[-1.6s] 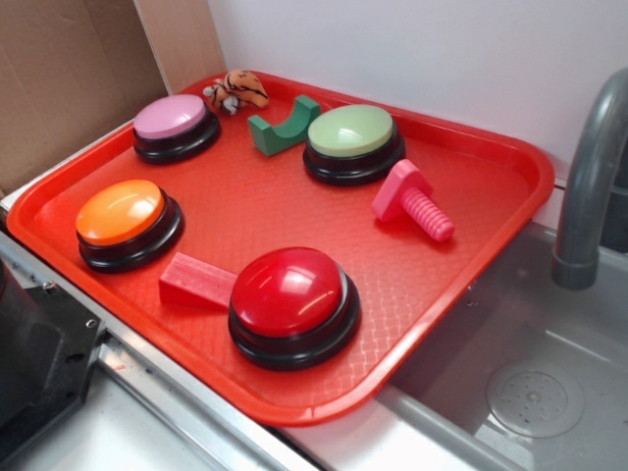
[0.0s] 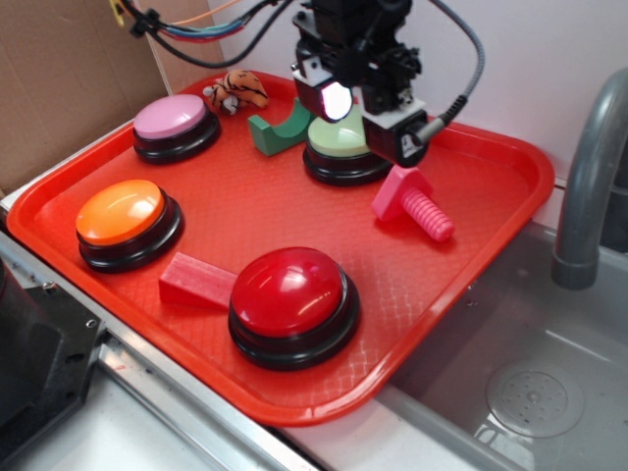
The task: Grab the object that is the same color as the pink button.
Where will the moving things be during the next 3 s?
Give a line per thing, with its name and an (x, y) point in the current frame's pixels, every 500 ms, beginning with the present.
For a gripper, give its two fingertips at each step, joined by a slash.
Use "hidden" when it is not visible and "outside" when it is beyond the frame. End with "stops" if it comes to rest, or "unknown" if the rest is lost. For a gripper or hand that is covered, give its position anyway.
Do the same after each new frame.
pink toy bolt: (411, 201) (411, 201) (411, 201) (410, 201) (396, 193) (342, 145) (234, 49)
robot's right gripper: (354, 132)/(411, 167) (375, 154)/(433, 188) (395, 170)/(449, 203) (415, 189)/(446, 207) (419, 191)/(441, 204) (381, 138)/(404, 150) outside

